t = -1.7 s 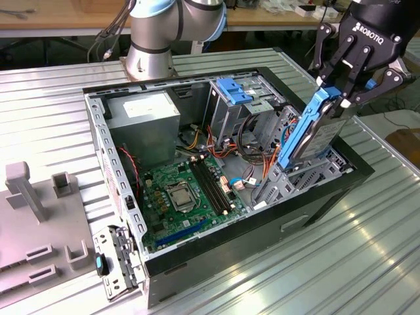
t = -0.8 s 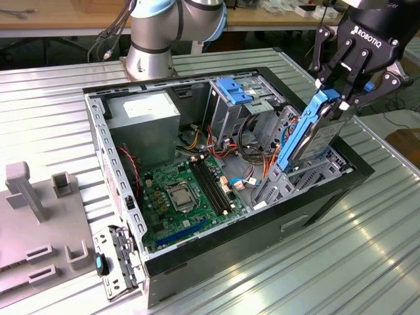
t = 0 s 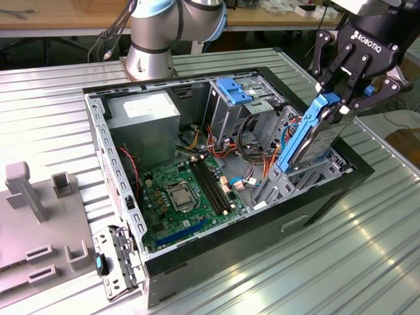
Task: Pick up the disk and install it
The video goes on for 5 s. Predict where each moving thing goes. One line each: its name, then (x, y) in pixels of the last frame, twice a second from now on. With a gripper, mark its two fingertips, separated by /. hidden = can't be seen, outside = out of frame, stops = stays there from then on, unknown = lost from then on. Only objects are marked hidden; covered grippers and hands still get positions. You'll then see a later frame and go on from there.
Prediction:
hard drive in blue caddy: (322, 131) (322, 132) (320, 136) (319, 140) (318, 141) (317, 143) (316, 144) (315, 145) (314, 146) stops
gripper: (321, 106)/(333, 118) (320, 108)/(333, 120) (319, 114)/(331, 126) (317, 117)/(330, 128) (316, 119)/(328, 130) (315, 120)/(327, 132) (315, 122)/(326, 133) (314, 123)/(326, 135) (313, 125)/(325, 136) stops

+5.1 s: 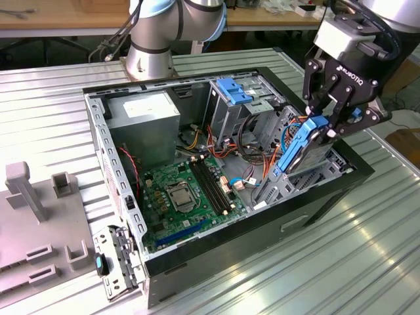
hard drive in blue caddy: (313, 148) (312, 150) (311, 151) (311, 152) (310, 154) (309, 155) (308, 156) (307, 157) (306, 159) stops
gripper: (312, 128)/(323, 139) (311, 129)/(322, 140) (310, 130)/(321, 142) (309, 132)/(320, 143) (308, 134)/(319, 145) (308, 135)/(318, 146) (306, 137)/(317, 148) (305, 139)/(316, 150) (304, 141)/(315, 152) stops

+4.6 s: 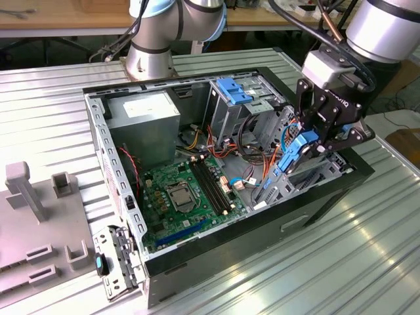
hard drive in blue caddy: (305, 160) (304, 161) (303, 163) (303, 163) (302, 164) (301, 165) stops
gripper: (304, 142)/(314, 153) (303, 143)/(313, 155) (302, 145)/(312, 156) (301, 147)/(311, 158) (300, 148)/(311, 160) (300, 150)/(310, 161) (299, 151)/(309, 163) stops

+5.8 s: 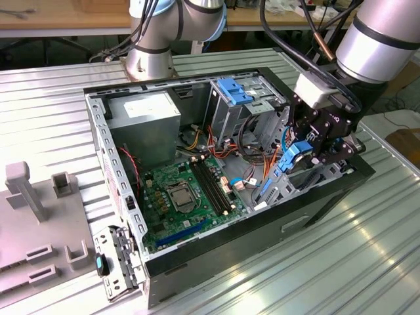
hard drive in blue caddy: (300, 167) (291, 176) (288, 180) stops
gripper: (297, 151)/(310, 165) (297, 151)/(310, 165) (296, 149)/(308, 163) (296, 149)/(309, 163) (304, 154)/(307, 157) (308, 156)/(308, 156) (309, 157)/(309, 157) (308, 159)/(308, 159) (307, 160)/(307, 161) (308, 158)/(308, 159) (311, 155)/(311, 155)

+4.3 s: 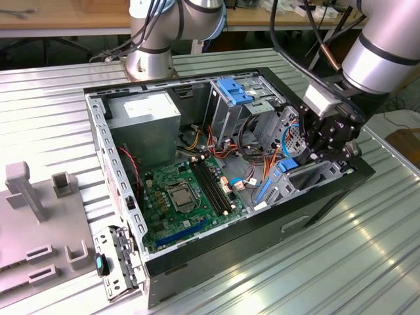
gripper: (307, 160)/(307, 160) (310, 156)/(310, 156) (312, 153)/(312, 153) (313, 152)/(313, 152) (313, 152)/(313, 152) (313, 151)/(313, 152) (313, 151)/(314, 151) stops

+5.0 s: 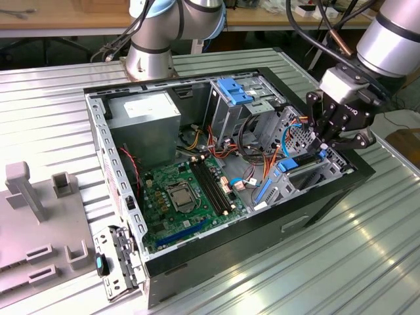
gripper: (316, 150)/(316, 150) (317, 149)/(317, 149) (318, 148)/(318, 149) (320, 147)/(320, 148) (324, 146)/(325, 146) (326, 145)/(326, 145) (326, 144)/(326, 144) (325, 141)/(325, 141) (323, 138)/(324, 138) (321, 135)/(321, 135) (318, 129)/(319, 129)

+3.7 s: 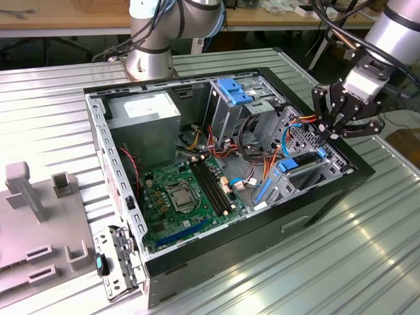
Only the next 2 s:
gripper: (324, 140)/(325, 140) (321, 135)/(321, 135) (320, 134)/(320, 134) (318, 126)/(318, 127) (317, 121)/(318, 122)

